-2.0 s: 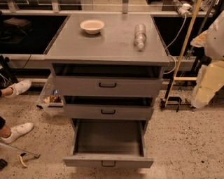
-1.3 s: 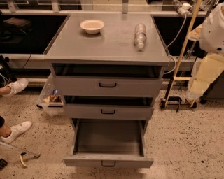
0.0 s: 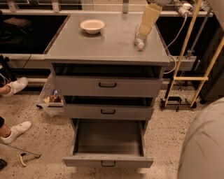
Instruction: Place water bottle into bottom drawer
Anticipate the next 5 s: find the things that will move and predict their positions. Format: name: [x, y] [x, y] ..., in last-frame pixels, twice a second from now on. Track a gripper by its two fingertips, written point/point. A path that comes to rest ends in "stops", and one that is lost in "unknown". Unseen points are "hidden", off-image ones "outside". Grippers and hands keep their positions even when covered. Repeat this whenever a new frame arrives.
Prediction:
clear plastic water bottle: [140, 36] [140, 36] [140, 36] [140, 36] [140, 36] [140, 36] [140, 36] [140, 36] [138, 36] [137, 37] [137, 41]
robot gripper with yellow fingers: [140, 38]/[147, 2] [141, 37]/[149, 3] [145, 36]/[153, 8] [139, 37]/[149, 15] [135, 42]/[146, 22] [130, 45]/[143, 26] [125, 48]/[140, 30] [126, 48]/[139, 32] [129, 48]/[139, 35] [133, 49]/[140, 39] [139, 53]/[145, 43]

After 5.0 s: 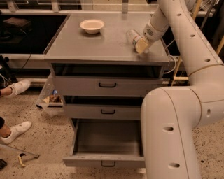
clear plastic water bottle: [137, 41] [144, 38] [147, 33] [146, 31] [145, 30] [140, 40] [138, 50] [140, 62] [142, 91] [142, 113] [141, 117]
robot gripper with yellow fingers: [139, 53]/[145, 43] [147, 51]/[154, 38] [152, 47]/[159, 33] [151, 46]/[158, 32] [151, 47]/[159, 31] [147, 60]/[155, 43] [145, 69]/[153, 52] [146, 80]/[153, 65] [146, 108]/[153, 96] [145, 129]/[152, 119] [144, 133]/[151, 123]

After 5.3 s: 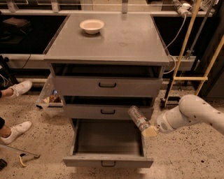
clear plastic water bottle: [140, 120] [134, 126] [132, 127] [129, 133] [125, 142] [125, 144] [126, 144] [124, 144] [123, 143] [122, 144] [121, 144]
robot gripper with yellow fingers: [143, 135]/[150, 126] [137, 140]/[143, 131] [134, 141]/[140, 132] [131, 145]/[137, 137] [128, 152]/[133, 144] [128, 154]/[133, 146] [128, 155]/[133, 146] [126, 153]/[131, 146] [125, 153]/[130, 145] [124, 154]/[130, 144] [123, 155]/[132, 142]

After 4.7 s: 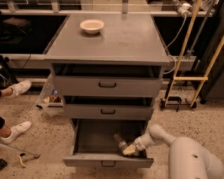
robot gripper with yellow fingers: [124, 154]/[131, 143] [122, 155]/[132, 141] [123, 151]/[133, 136] [125, 144]/[135, 131] [127, 137]/[136, 126] [125, 131]/[134, 122] [124, 128]/[133, 119] [119, 119]/[128, 111] [118, 102]/[126, 96] [118, 94]/[127, 88] [124, 77]/[134, 70]

